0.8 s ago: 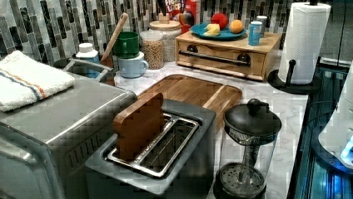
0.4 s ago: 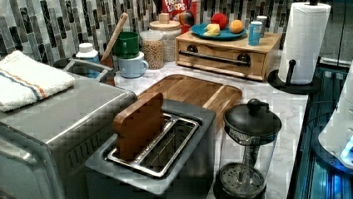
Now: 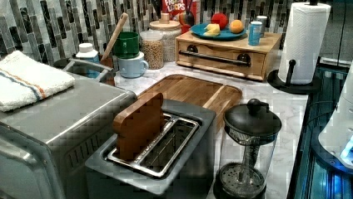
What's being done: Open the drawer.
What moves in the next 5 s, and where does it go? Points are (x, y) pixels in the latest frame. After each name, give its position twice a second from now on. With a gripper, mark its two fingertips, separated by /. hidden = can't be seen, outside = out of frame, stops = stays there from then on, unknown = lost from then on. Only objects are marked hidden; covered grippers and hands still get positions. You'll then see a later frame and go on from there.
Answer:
wooden drawer with black handle: (223, 56) (223, 56) (223, 56) (223, 56) (223, 56) (223, 56) (223, 56) (223, 56) (223, 56) (222, 57) (218, 62)
black robot gripper: (158, 16)/(188, 14) (172, 26)/(195, 22) (186, 36)/(202, 30) (196, 42)/(209, 35) (205, 47)/(217, 40) (203, 56)/(214, 47) (202, 63)/(213, 54) (201, 65)/(212, 56) (197, 67)/(210, 57) (192, 69)/(207, 59) (179, 76)/(197, 66)

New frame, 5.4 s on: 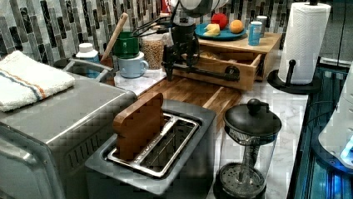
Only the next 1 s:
wooden drawer with black handle: (215, 65) (210, 71) (209, 72)
black robot gripper: (169, 81)/(188, 72) (161, 89)/(180, 80) (159, 90)/(179, 81)

